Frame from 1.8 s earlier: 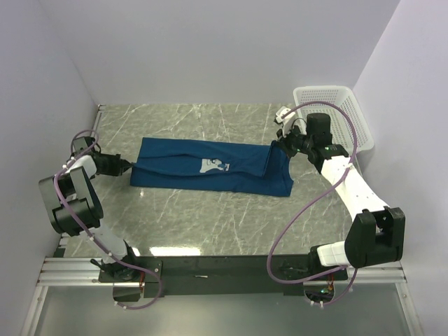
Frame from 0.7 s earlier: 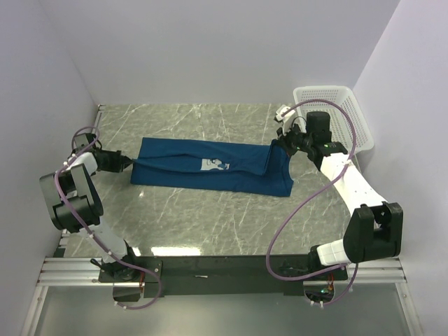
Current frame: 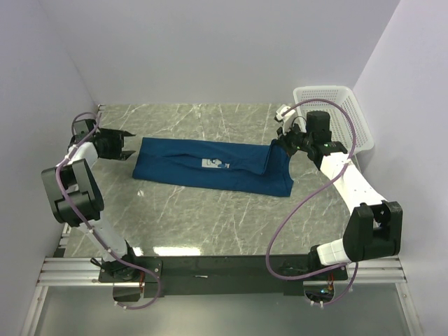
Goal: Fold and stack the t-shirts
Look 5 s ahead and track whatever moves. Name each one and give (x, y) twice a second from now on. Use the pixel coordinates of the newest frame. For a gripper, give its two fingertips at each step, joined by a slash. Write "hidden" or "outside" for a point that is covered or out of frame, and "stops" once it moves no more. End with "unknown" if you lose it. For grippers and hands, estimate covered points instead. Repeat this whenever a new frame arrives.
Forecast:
robot's left gripper: (134, 150)/(135, 136) (125, 158)/(131, 146) (130, 170)/(136, 163) (135, 169)/(140, 164) (139, 175)/(141, 174) (131, 175)/(131, 175) (127, 180)/(132, 172) (126, 171)/(131, 165) (127, 168)/(132, 162) stops
robot's right gripper: (276, 143)/(276, 143) (276, 143)/(276, 143) (276, 142)/(276, 142) (275, 142)/(275, 142) (275, 142)/(275, 142) (275, 142)/(275, 142) (275, 143)/(275, 143) (274, 140)/(274, 140) (270, 132)/(270, 132) (265, 134)/(268, 132) (260, 149)/(265, 145)

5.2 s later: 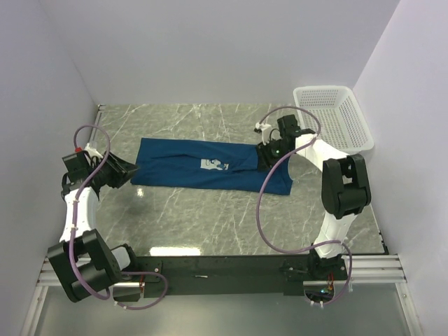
dark blue t-shirt: (214, 165) (214, 165) (214, 165) (214, 165) (214, 165) (214, 165) (214, 165) (214, 165) (213, 166) (209, 174) (206, 178)
robot's left gripper: (134, 173)/(138, 167) (135, 176)/(140, 170) (136, 177)/(141, 170) (137, 176)/(141, 170) (137, 177)/(142, 171) (138, 178)/(143, 171) (142, 194)/(146, 186) (137, 188)/(141, 179) (141, 182)/(141, 182) (131, 196)/(131, 196) (133, 202)/(139, 186)
robot's right gripper: (257, 170)/(263, 166) (256, 171)/(262, 165) (256, 172)/(260, 165) (258, 166)/(259, 165) (234, 144)/(239, 136) (249, 162)/(255, 153) (275, 200)/(280, 191) (273, 194)/(279, 184) (272, 197)/(277, 187) (273, 198)/(276, 186) (272, 199)/(273, 186)

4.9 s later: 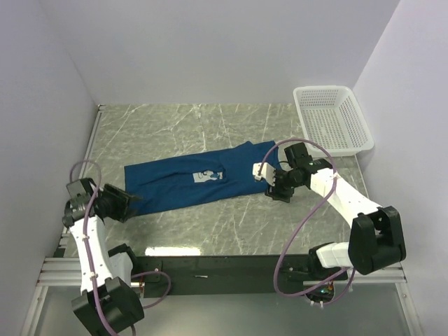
dark blue t-shirt: (206, 178) (206, 178) (206, 178) (206, 178) (189, 169) (167, 161) (167, 161) (168, 162) (203, 182) (212, 185) (213, 185)
robot's left gripper: (136, 208)/(140, 197) (173, 141)/(191, 138) (209, 146)/(218, 152) (217, 152)/(217, 152) (184, 133)/(184, 133) (144, 130)/(163, 122) (93, 148)/(111, 131) (95, 161)/(116, 146) (120, 166)/(138, 153) (174, 172)/(188, 161) (175, 148)/(179, 145)
robot's right gripper: (273, 199)/(274, 186) (264, 196)/(266, 183) (270, 190)/(273, 178) (270, 190)/(273, 179) (272, 190)/(275, 178) (251, 199)/(251, 184) (175, 200)/(170, 187) (168, 195)/(168, 195) (249, 213)/(242, 200) (270, 195)/(275, 175) (256, 180)/(267, 161)

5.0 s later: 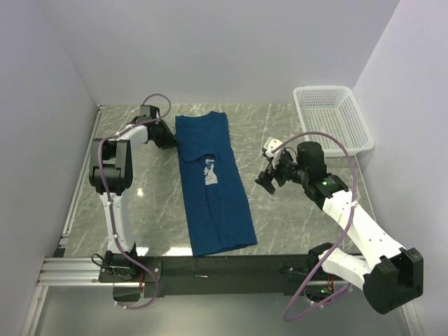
dark blue t-shirt: (213, 185) (213, 185) (213, 185) (213, 185) (213, 185) (213, 185) (213, 185) (213, 185) (213, 185) (210, 175) (207, 161)
robot's left gripper: (175, 146)/(178, 143) (172, 140)/(175, 138) (174, 138)/(174, 138) (188, 132)/(188, 132) (205, 131)/(213, 126) (159, 140)/(178, 135) (177, 220)/(191, 210) (179, 254)/(194, 241) (198, 251)/(199, 251) (195, 230)/(195, 230) (190, 171)/(190, 171)
robot's right gripper: (256, 180)/(267, 161) (256, 177)/(268, 159) (257, 177)/(269, 158) (259, 176)/(271, 158) (260, 176)/(272, 157) (258, 215)/(257, 193) (255, 250)/(245, 233) (249, 242)/(243, 230) (248, 238)/(246, 234) (246, 225)/(246, 225) (230, 170)/(230, 170)

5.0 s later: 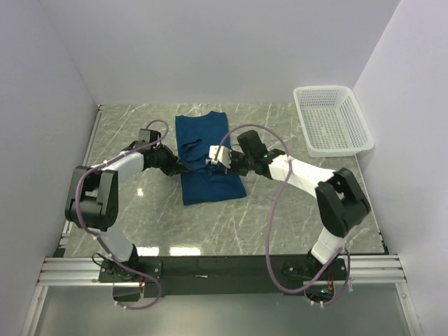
dark blue t-shirt: (207, 160) (207, 158) (207, 158) (207, 158) (207, 158) (207, 161) (207, 171) (209, 177) stops
robot's left gripper: (190, 169)/(190, 169) (188, 164)/(188, 164) (175, 159)/(184, 145) (181, 208)/(193, 198) (183, 204)/(194, 194) (190, 200)/(193, 198) (193, 215)/(193, 215) (183, 208)/(191, 200) (177, 180)/(185, 175) stops
robot's right gripper: (229, 169)/(229, 169) (228, 159)/(228, 159) (231, 151)/(241, 138) (240, 196)/(236, 180) (234, 198)/(232, 185) (235, 194)/(234, 189) (242, 206)/(241, 203) (236, 169)/(240, 158) (236, 174)/(244, 168) (234, 174)/(242, 170) (237, 174)/(238, 174)

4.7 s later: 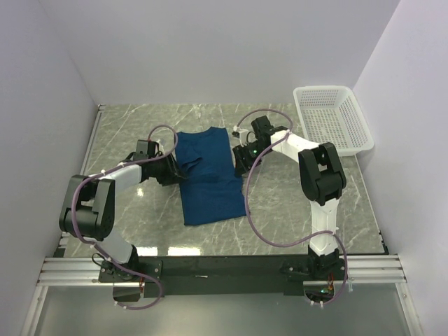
dark blue t-shirt: (209, 177) (209, 177) (209, 176) (209, 176) (209, 176) (210, 178) (211, 174) (209, 158) (206, 150) stops
robot's left gripper: (180, 181)/(187, 177) (181, 182)/(187, 178) (175, 176)/(183, 171) (181, 226)/(190, 218) (185, 233)/(192, 223) (189, 221)/(189, 221) (190, 214)/(190, 214) (188, 140)/(188, 140) (185, 132)/(185, 132) (186, 130)/(186, 130) (183, 144)/(183, 144)
robot's right gripper: (236, 176)/(242, 173) (236, 168)/(236, 168) (233, 167)/(241, 162) (246, 221)/(239, 204) (242, 218)/(237, 204) (239, 208)/(239, 208) (237, 205)/(237, 205) (229, 139)/(229, 139) (227, 133)/(227, 133) (226, 131)/(226, 131) (227, 145)/(227, 145)

